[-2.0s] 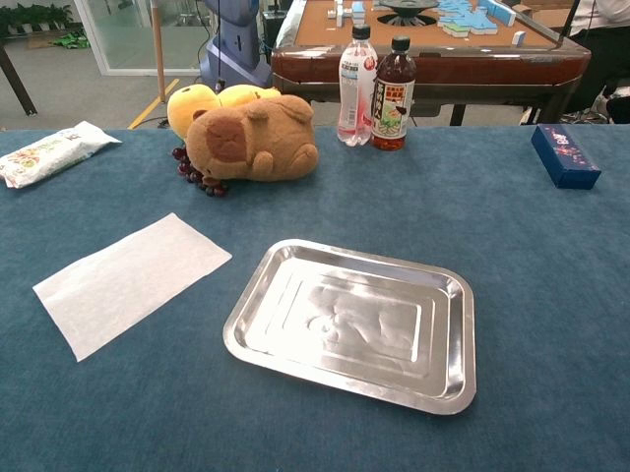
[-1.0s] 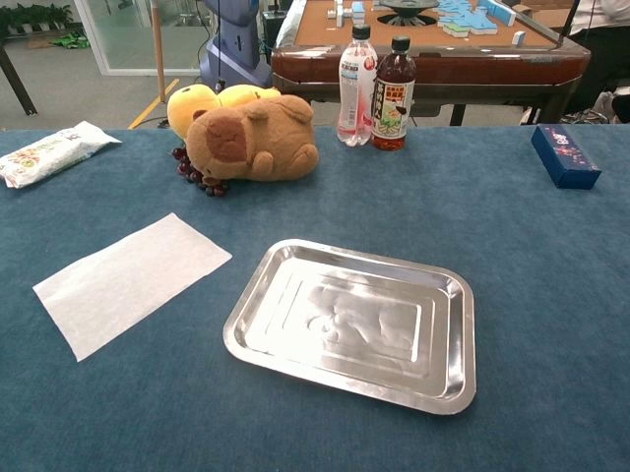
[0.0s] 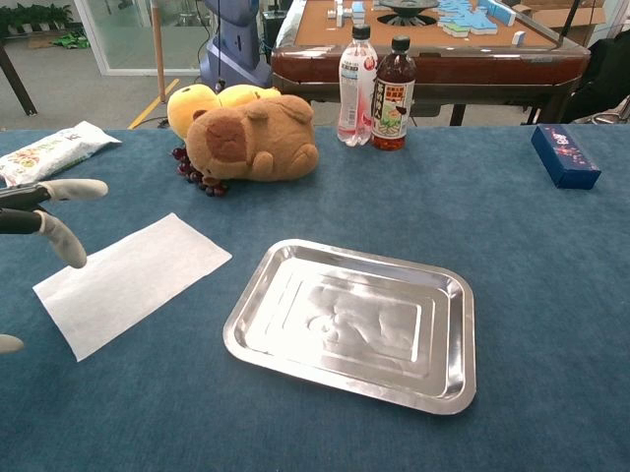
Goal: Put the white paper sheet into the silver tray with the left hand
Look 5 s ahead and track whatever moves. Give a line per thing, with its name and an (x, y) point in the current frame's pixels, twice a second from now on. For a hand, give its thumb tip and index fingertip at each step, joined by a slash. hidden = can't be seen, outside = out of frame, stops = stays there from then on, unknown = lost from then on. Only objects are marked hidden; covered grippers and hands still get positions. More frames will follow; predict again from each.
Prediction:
white five-fingered robot hand: (21, 344)/(80, 264) (61, 336)/(103, 276) (60, 344)/(94, 293) (51, 332)/(79, 289) (53, 326)/(75, 294) (43, 326)/(62, 300) (42, 334)/(61, 308) (45, 335)/(65, 310) (52, 334)/(72, 307) (57, 323)/(84, 290) (48, 328)/(81, 289)

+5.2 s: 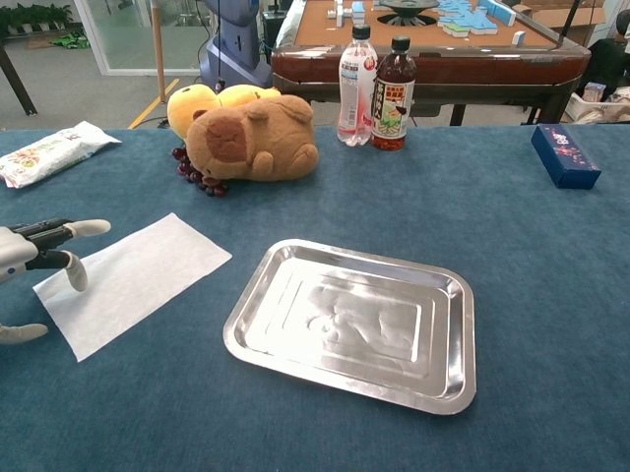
white paper sheet: (128, 280) (129, 280) (131, 280) (133, 278) (135, 275) (137, 273) (148, 260) (189, 267) (227, 298) (258, 324) (294, 317)
white five-fingered robot hand: (44, 329)/(80, 288) (56, 330)/(88, 290) (62, 327)/(88, 295) (64, 322)/(83, 300) (66, 314)/(78, 302) (66, 305)/(70, 298) (66, 280)/(69, 274) (86, 263)/(91, 256) (120, 268)/(127, 261) (159, 274)/(167, 267) (201, 270)/(207, 263)

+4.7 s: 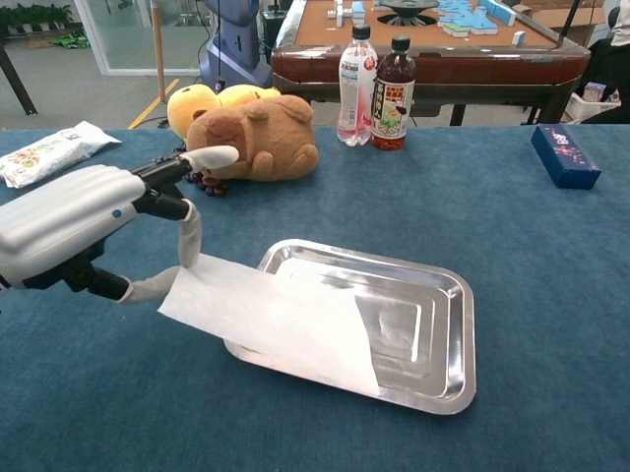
white paper sheet: (278, 320) (307, 315) (322, 314) (339, 315) (350, 318) (358, 318) (363, 320) (364, 320) (359, 319) (356, 320) (354, 321)
white five-fingered robot hand: (182, 271)/(188, 265) (217, 269)/(223, 263) (236, 268)/(241, 262) (254, 269)/(260, 263) (264, 274)/(271, 267) (268, 276)/(285, 258) (269, 281)/(301, 238) (269, 287)/(311, 222) (265, 280)/(315, 197) (258, 268)/(306, 176) (225, 257)/(273, 157)

